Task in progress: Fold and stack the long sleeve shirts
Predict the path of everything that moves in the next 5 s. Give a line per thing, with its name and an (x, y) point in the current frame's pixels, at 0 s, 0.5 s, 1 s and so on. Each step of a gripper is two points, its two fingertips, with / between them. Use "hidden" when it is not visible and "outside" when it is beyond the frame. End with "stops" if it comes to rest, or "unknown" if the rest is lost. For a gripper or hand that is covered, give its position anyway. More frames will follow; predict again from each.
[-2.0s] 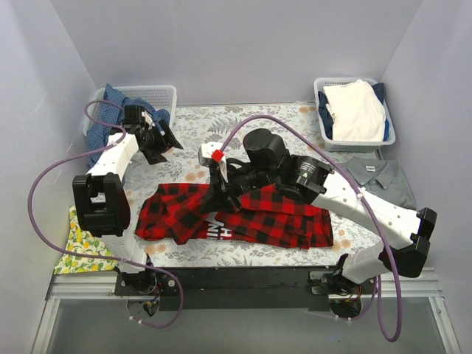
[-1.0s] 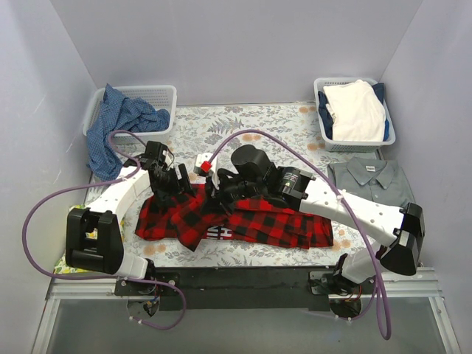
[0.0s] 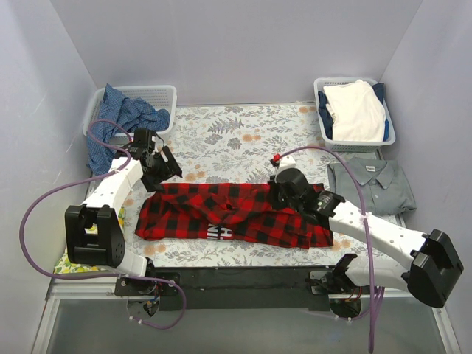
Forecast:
robot's left gripper: (162, 188)/(180, 176) (167, 188)/(185, 177) (176, 186)/(193, 176) (198, 195)/(213, 188) (196, 207)/(212, 201) (193, 213)/(210, 206) stops
robot's right gripper: (268, 195)/(268, 195) (275, 195)/(284, 195) (289, 191)/(304, 194) (276, 187)/(288, 187) (272, 193)/(274, 193) (261, 200)/(261, 200) (247, 222)/(260, 213) (251, 230)/(262, 223) (258, 223)/(260, 222) (285, 207)/(285, 207) (302, 189)/(302, 189)

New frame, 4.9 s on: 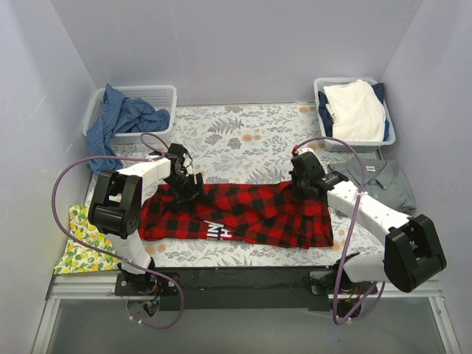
robot's left gripper: (193, 213)/(208, 207) (193, 212)/(209, 207) (188, 204)/(205, 199) (185, 206)/(203, 201) (184, 209)/(202, 204) (185, 212)/(202, 207) (185, 212)/(202, 207) (185, 212)/(198, 208) (184, 211)/(201, 206) (180, 206)/(198, 201) (179, 211)/(197, 206)
robot's right gripper: (298, 194)/(298, 194) (298, 182)/(308, 181) (288, 169)/(303, 167) (292, 185)/(307, 185) (296, 188)/(297, 188) (299, 181)/(307, 180) (300, 185)/(300, 185) (310, 185)/(310, 185) (305, 211)/(319, 212) (306, 188)/(319, 189) (312, 219)/(324, 220)

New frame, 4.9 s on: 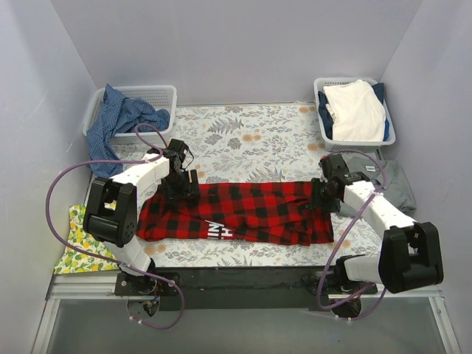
red and black plaid shirt: (236, 212) (236, 212) (236, 211) (237, 208) (240, 203) (252, 190) (267, 170) (257, 171) (240, 172) (230, 173) (230, 173)
robot's left gripper: (179, 208)/(198, 203) (179, 211)/(197, 206) (177, 209)/(196, 204) (175, 201)/(195, 195) (182, 206)/(200, 201) (205, 162)/(221, 157) (221, 137)/(236, 131) (201, 120)/(219, 114) (187, 129)/(207, 120) (179, 160)/(200, 150) (192, 208)/(210, 195)
robot's right gripper: (311, 209)/(323, 211) (308, 203)/(319, 205) (298, 202)/(307, 202) (302, 189)/(308, 190) (304, 189)/(310, 191) (307, 186)/(313, 187) (301, 175)/(309, 176) (291, 213)/(296, 212) (222, 218)/(226, 215) (247, 198)/(261, 193) (271, 193)/(287, 192)

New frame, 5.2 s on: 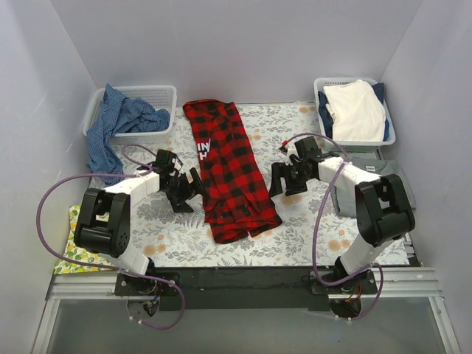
red and black plaid shirt: (230, 173) (230, 173) (230, 173) (229, 172) (231, 174) (230, 167) (226, 151) (223, 144) stops
robot's left gripper: (193, 210)/(211, 197) (197, 222)/(213, 207) (210, 229)/(220, 218) (214, 224)/(216, 222) (209, 224)/(210, 223) (209, 196)/(210, 195) (203, 162)/(204, 161) (199, 149)/(208, 139) (190, 134)/(199, 122) (175, 144)/(188, 133) (184, 168)/(195, 159)
robot's right gripper: (269, 195)/(285, 194) (261, 203)/(273, 204) (257, 212)/(263, 213) (259, 215)/(260, 215) (260, 221)/(260, 221) (251, 196)/(251, 196) (245, 170)/(245, 170) (238, 141)/(242, 149) (243, 136)/(245, 148) (254, 143)/(270, 146) (241, 166)/(258, 164)

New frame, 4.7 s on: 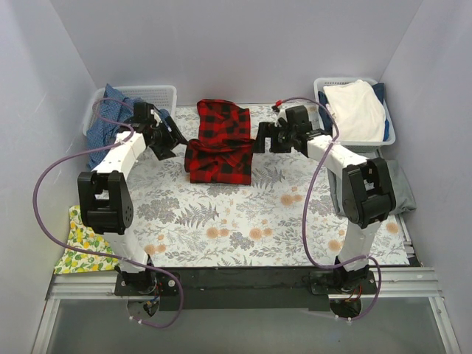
red and black plaid shirt: (221, 143) (221, 143) (222, 143) (223, 143) (223, 143) (223, 143) (223, 143) (223, 143) (223, 143) (228, 155) (234, 182)
robot's left gripper: (176, 154)/(189, 144) (188, 166)/(196, 159) (193, 153)/(195, 151) (202, 131)/(204, 128) (209, 126)/(215, 116) (198, 130)/(207, 120) (193, 156)/(205, 147) (208, 186)/(222, 176) (202, 193)/(217, 182) (192, 191)/(210, 180) (182, 179)/(200, 168)
robot's right gripper: (251, 150)/(269, 150) (241, 167)/(256, 166) (238, 156)/(251, 155) (238, 146)/(251, 145) (233, 152)/(245, 151) (226, 145)/(235, 146) (237, 120)/(247, 121) (245, 137)/(254, 136) (235, 149)/(235, 149) (249, 178)/(249, 178) (228, 194)/(229, 193)

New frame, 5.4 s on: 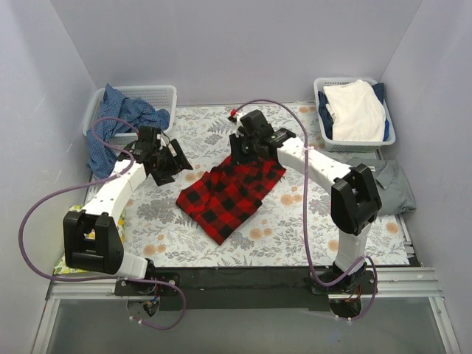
red and black plaid shirt: (231, 193) (231, 193) (235, 196) (237, 195) (238, 192) (239, 189) (240, 187) (240, 187) (240, 187) (239, 185) (236, 181)
robot's left gripper: (175, 179)/(192, 168) (175, 210)/(194, 196) (189, 221)/(205, 204) (199, 215)/(201, 212) (187, 200)/(190, 198) (180, 179)/(195, 169) (178, 193)/(194, 183) (185, 194)/(199, 184) (186, 195)/(199, 185) (192, 194)/(193, 193) (189, 181)/(191, 179)
robot's right gripper: (230, 164)/(233, 163) (212, 169)/(213, 169) (238, 183)/(238, 183) (239, 170)/(240, 169) (264, 171)/(265, 170) (271, 183)/(271, 183) (271, 185)/(273, 185) (230, 180)/(232, 179) (231, 187)/(231, 187) (230, 184)/(230, 184) (230, 170)/(231, 169)

